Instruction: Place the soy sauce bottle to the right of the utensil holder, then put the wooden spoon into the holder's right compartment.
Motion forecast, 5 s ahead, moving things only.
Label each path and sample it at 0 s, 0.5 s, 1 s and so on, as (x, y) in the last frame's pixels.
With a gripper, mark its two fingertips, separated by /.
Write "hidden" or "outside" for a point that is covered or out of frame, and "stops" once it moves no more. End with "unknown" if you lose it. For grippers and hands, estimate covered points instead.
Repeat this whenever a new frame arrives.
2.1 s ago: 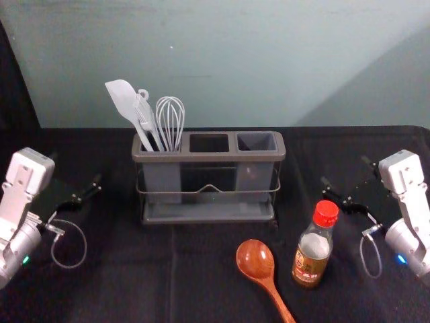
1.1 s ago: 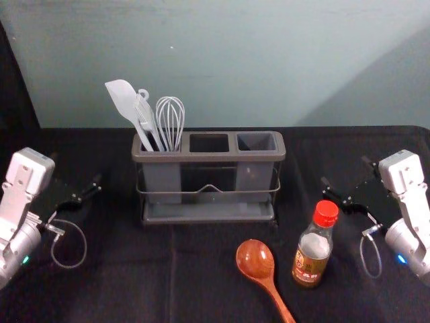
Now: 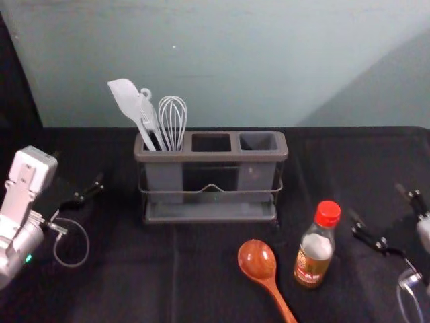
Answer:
soy sauce bottle with red cap: (316, 246) (317, 247) (318, 247) (318, 247) (318, 247) (318, 247) (320, 245) (326, 234) (331, 206) (318, 187) (310, 181)
robot's right gripper: (352, 213)/(395, 186) (362, 234)/(406, 203) (338, 242)/(376, 210) (309, 223)/(344, 195) (295, 216)/(329, 189) (295, 215)/(326, 190) (307, 207)/(322, 195) (318, 197)/(331, 187) (324, 165)/(338, 156) (306, 149)/(320, 141) (297, 140)/(311, 132)

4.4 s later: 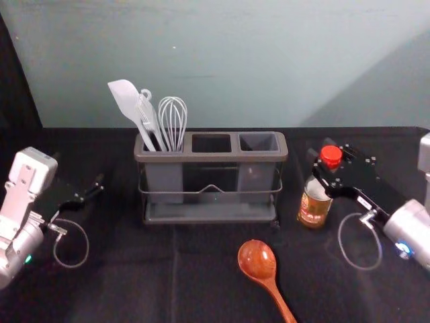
soy sauce bottle with red cap: (320, 188) (312, 182) (304, 176) (301, 174) (301, 176) (299, 174) stops
robot's right gripper: (310, 151)/(324, 143) (298, 141)/(311, 133) (295, 137)/(308, 129) (294, 138)/(307, 131) (295, 140)/(311, 132) (305, 131)/(340, 115) (289, 163)/(328, 136) (245, 225)/(280, 194) (239, 237)/(272, 205) (239, 236)/(273, 204) (245, 251)/(280, 222)

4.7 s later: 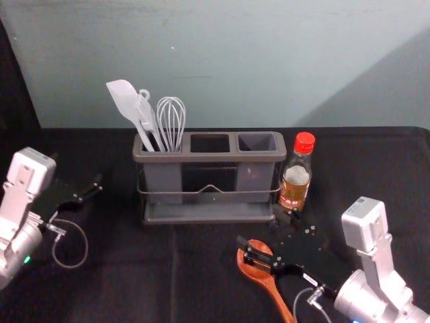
wooden spoon: (265, 277) (265, 277) (265, 277) (265, 277) (265, 277) (265, 277) (266, 277) (267, 277) (269, 275) (274, 264) (279, 242)
robot's right gripper: (239, 240)/(274, 208) (247, 263)/(283, 235) (245, 280)/(280, 252) (240, 274)/(276, 248) (238, 271)/(273, 247) (235, 272)/(270, 248) (235, 271)/(270, 248) (235, 271)/(270, 248) (239, 268)/(268, 249) (242, 255)/(273, 235) (242, 217)/(274, 190)

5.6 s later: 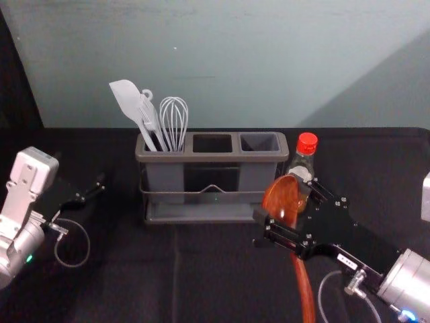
wooden spoon: (290, 240) (289, 238) (288, 229) (285, 186) (282, 145) (275, 110) (261, 89) (261, 76) (262, 77) (258, 96) (254, 114)
robot's right gripper: (255, 210)/(286, 179) (254, 210)/(285, 179) (252, 206)/(283, 175) (251, 162)/(283, 131) (250, 114)/(285, 83) (242, 81)/(276, 51) (230, 62)/(265, 32) (234, 51)/(272, 19) (241, 48)/(279, 19) (233, 67)/(270, 40) (230, 86)/(265, 61)

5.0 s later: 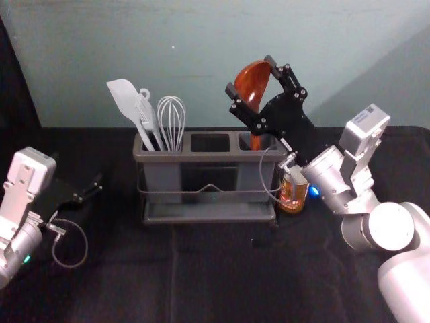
wooden spoon: (254, 114) (252, 135) (253, 143) stops
robot's right gripper: (230, 86)/(265, 61) (228, 109)/(260, 84) (235, 116)/(269, 91) (245, 101)/(287, 73) (285, 75)/(334, 49) (331, 89)/(379, 67) (344, 150)/(385, 131) (340, 170)/(379, 152) (330, 155)/(369, 137) stops

